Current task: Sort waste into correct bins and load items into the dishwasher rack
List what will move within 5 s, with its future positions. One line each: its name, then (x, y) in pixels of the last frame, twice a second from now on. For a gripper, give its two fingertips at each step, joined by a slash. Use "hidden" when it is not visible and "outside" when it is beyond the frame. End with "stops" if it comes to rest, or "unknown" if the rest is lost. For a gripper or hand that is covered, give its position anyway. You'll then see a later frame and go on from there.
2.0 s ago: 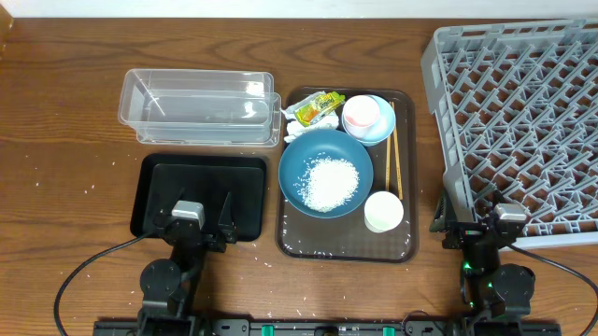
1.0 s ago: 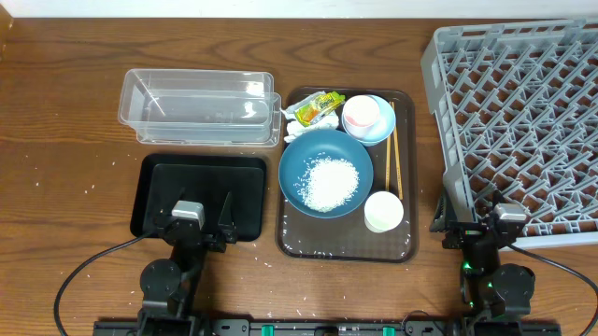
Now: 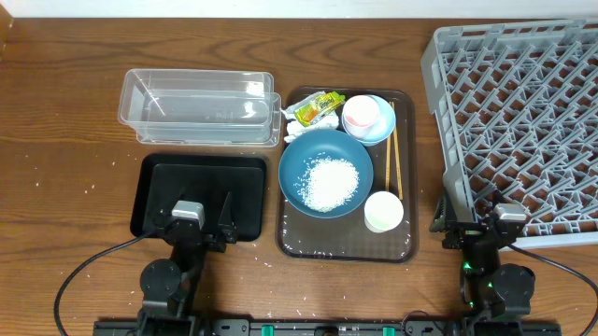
white cup: (383, 212) (383, 212) (383, 212) (383, 212) (383, 212) (383, 212) (383, 212) (384, 210) (385, 208) hidden (551, 68)
right gripper: (444, 189)/(496, 191) (441, 178)/(490, 179) (438, 167)/(485, 167) (426, 168)/(469, 164) (373, 213)/(412, 199) (347, 230)/(384, 212) (352, 225)/(378, 212) (358, 219)/(376, 210) (384, 178)/(398, 173) (477, 98)/(489, 105) (562, 63)/(572, 82)

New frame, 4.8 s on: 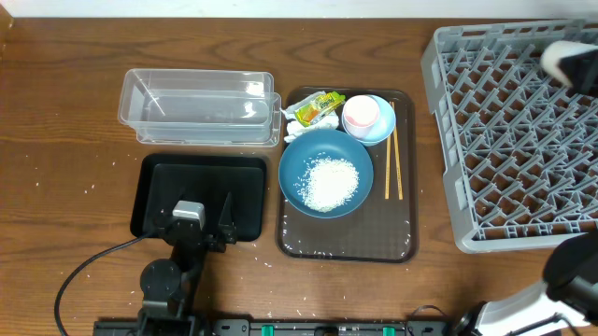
white cup: (563, 62) (532, 78) (519, 73) (509, 68) hidden hidden hidden (517, 105) (519, 105) hidden (548, 92)
right gripper: (562, 63)/(572, 82) outside outside (514, 55)/(526, 72) (502, 67)/(513, 77) (489, 80)/(501, 82) (490, 91)/(504, 94) (491, 100)/(512, 105) (486, 93)/(518, 104) (493, 101)/(512, 108) (513, 94)/(528, 100)

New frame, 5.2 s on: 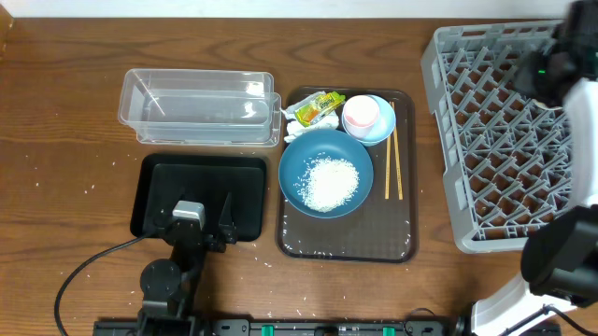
white cup: (548, 92) hidden (595, 114) (596, 131) (596, 146) (596, 161) stops
right gripper: (525, 88)/(540, 93) outside outside outside outside outside outside outside (417, 63)/(452, 73) (351, 93)/(385, 96) (337, 110)/(368, 108)

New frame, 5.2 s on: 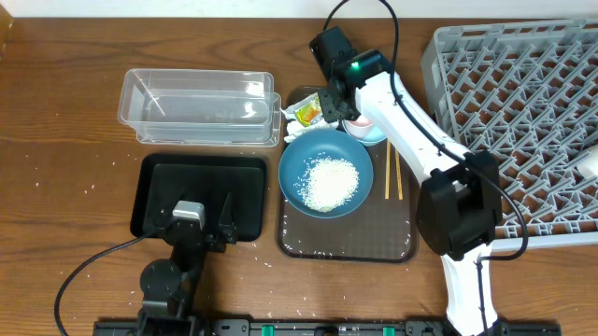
pink cup: (361, 115) (362, 113) (364, 111) hidden (566, 50) (562, 77) (563, 76) (566, 84) (569, 118) stops
right gripper: (332, 117)/(362, 113) (339, 119)/(355, 114) (391, 82)/(406, 80) (512, 30)/(524, 40) (577, 46)/(587, 65) (572, 70)/(582, 89) (569, 75)/(582, 88) (565, 100)/(586, 95) outside outside (441, 92)/(478, 97)

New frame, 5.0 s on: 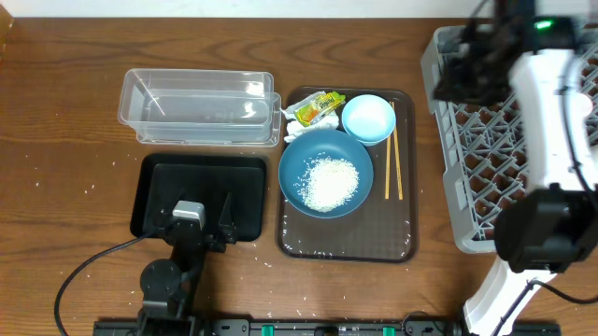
small light blue bowl: (368, 120) (368, 120) (368, 120) hidden hidden (411, 100) (519, 51) (586, 37) (593, 59) (591, 78) (591, 87)
right gripper: (441, 92)/(478, 97) (369, 110)/(404, 114) (335, 113)/(366, 115) (328, 125)/(355, 120) (333, 125)/(352, 121) (384, 102)/(397, 103) (504, 43)/(512, 57) outside outside outside outside

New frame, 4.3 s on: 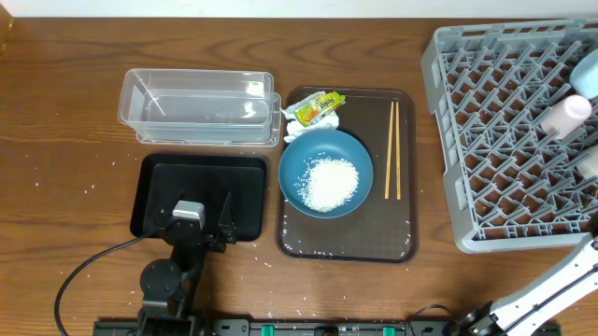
small light blue bowl: (591, 74) (591, 83) (591, 93) (591, 96) stops
wooden chopstick: (398, 150) (398, 150) (398, 150) (398, 150) (398, 150) (398, 150) (398, 150) (398, 150) (398, 150) (399, 151) (430, 115)
right gripper: outside outside outside (579, 78)/(593, 95) (583, 81)/(595, 95) outside (511, 51)/(541, 68) (417, 110)/(450, 116) (392, 136)/(420, 138) (394, 145)/(409, 146) (426, 112)/(435, 112)

